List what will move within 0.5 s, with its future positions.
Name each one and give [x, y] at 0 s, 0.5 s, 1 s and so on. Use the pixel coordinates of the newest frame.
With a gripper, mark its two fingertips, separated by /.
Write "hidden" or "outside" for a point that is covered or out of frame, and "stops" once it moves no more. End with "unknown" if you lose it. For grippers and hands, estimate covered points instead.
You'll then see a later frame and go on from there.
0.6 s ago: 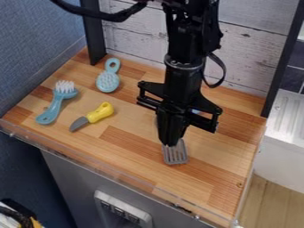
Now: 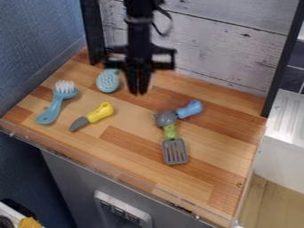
black robot gripper: [134, 94]/[143, 94] [90, 70]/[116, 64]

